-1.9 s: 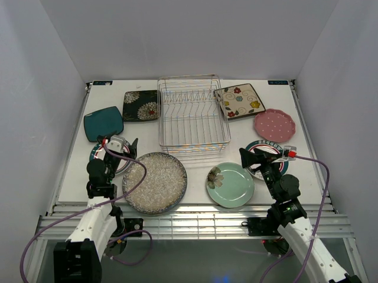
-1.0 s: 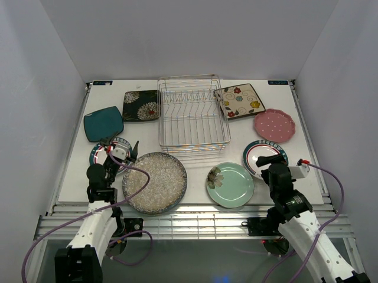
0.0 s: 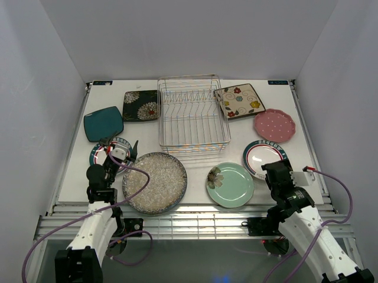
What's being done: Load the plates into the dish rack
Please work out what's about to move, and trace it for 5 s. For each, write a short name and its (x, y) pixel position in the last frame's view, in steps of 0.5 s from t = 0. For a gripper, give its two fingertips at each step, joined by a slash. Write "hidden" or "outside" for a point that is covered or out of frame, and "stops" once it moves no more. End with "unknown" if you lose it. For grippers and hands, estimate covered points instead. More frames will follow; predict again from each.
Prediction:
white round plate with green and red rim: (266, 159) (266, 159) (266, 159) (263, 157) (263, 157) (268, 154) (274, 149) (279, 143) (267, 127) (247, 114) (239, 101)
robot's left gripper: (117, 131)/(137, 140) (117, 131)/(137, 140) (117, 131)/(137, 140) (117, 131)/(137, 140) (117, 131)/(137, 140) (117, 131)/(137, 140) (117, 131)/(137, 140) (117, 131)/(137, 140) (117, 131)/(137, 140) (118, 131)/(138, 140) (122, 125)/(141, 133)
robot's right gripper: (267, 165)/(274, 183) (262, 167)/(269, 184) (263, 169)/(265, 180) (264, 173)/(264, 177) (266, 174)/(266, 175) (273, 176)/(273, 176) (276, 174)/(276, 175) (286, 159)/(286, 159) (277, 139)/(278, 139) (262, 124)/(262, 124) (254, 110)/(254, 110)

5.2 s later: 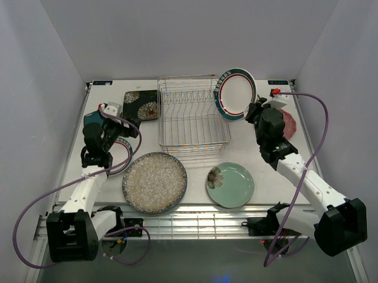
white round plate with green and red rim: (236, 94) (228, 84) (221, 81) (218, 84) (216, 86) hidden hidden (214, 94) stops
robot's left gripper: (123, 112)/(141, 119) (138, 106)/(155, 108) (145, 111)/(161, 111) (151, 111)/(166, 112) (151, 111)/(166, 112) (150, 116)/(165, 118) (149, 115)/(164, 117) (148, 116)/(164, 118) (151, 115)/(162, 117) (156, 116)/(160, 117) (158, 113)/(160, 113)
robot's right gripper: (252, 103)/(252, 103) (242, 91)/(242, 91) (234, 86)/(234, 86) (232, 85)/(232, 85) (225, 89)/(225, 89) (222, 95)/(222, 95) (220, 96)/(226, 97) (223, 105)/(236, 106) (222, 120)/(231, 120) (225, 124)/(230, 124) (226, 124)/(226, 124)

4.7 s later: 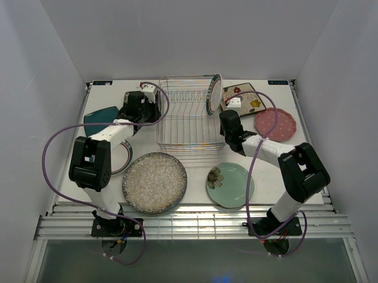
robot's left gripper: (158, 114)/(160, 115) (156, 113)/(162, 114) (152, 113)/(167, 117) (148, 110)/(164, 114) (145, 109)/(162, 114) (139, 105)/(157, 110) stops
robot's right gripper: (226, 124)/(228, 124) (225, 124)/(228, 125) (223, 123)/(234, 124) (224, 121)/(242, 122) (237, 127)/(255, 131) (248, 137)/(263, 145) (246, 140)/(259, 151) (251, 127)/(262, 141) (243, 119)/(249, 133) (243, 109)/(248, 124) (244, 108)/(248, 122)

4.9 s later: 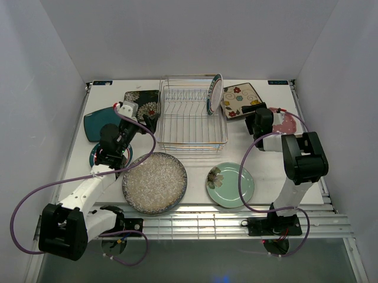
cream square plate with colourful flowers: (240, 101) (240, 101) (240, 101) (240, 101) (240, 101) (241, 101) (244, 103) (248, 104) (251, 105) (252, 107) (253, 110)
robot's right gripper: (244, 107)/(248, 121) (241, 108)/(246, 122) (241, 108)/(244, 118) (241, 108)/(243, 117) (241, 113)/(242, 116) (242, 112)/(242, 112) (245, 114)/(245, 115) (250, 114)/(250, 115) (255, 116)/(255, 116) (256, 118)/(256, 118) (256, 122)/(256, 122)

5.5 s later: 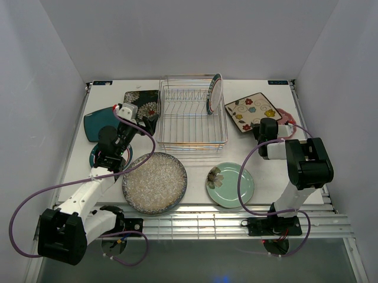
robot's left gripper: (140, 106)/(158, 114) (140, 106)/(158, 115) (140, 106)/(159, 115) (141, 107)/(159, 116) (142, 107)/(160, 116) (142, 107)/(160, 116) (163, 100)/(178, 116) (208, 97)/(219, 116) (225, 105)/(231, 125) (236, 120)/(238, 140) (246, 130)/(246, 149)

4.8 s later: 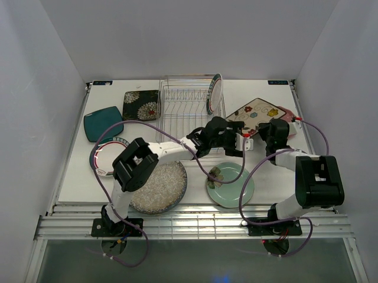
cream square plate with colourful flowers: (256, 117) (258, 120) (260, 120) (262, 124) (263, 122) (265, 118) (264, 109) (260, 99) (250, 88) (235, 80) (224, 75)
robot's left gripper: (243, 128)/(243, 148) (245, 132)/(246, 149) (246, 134)/(247, 143) (249, 139)/(249, 144) (249, 137)/(249, 140) (251, 135)/(252, 137) (252, 131)/(252, 133) (250, 122)/(251, 124) (243, 112)/(244, 115) (231, 104)/(233, 107) (222, 102)/(223, 105)
robot's right gripper: (262, 124)/(262, 125) (263, 127)/(264, 128) (267, 127)/(267, 128) (268, 131)/(269, 132) (269, 129)/(270, 130) (272, 125)/(273, 126) (272, 121)/(274, 122) (271, 108)/(272, 109) (259, 93)/(260, 93) (243, 82)/(245, 82) (230, 77)/(232, 78)

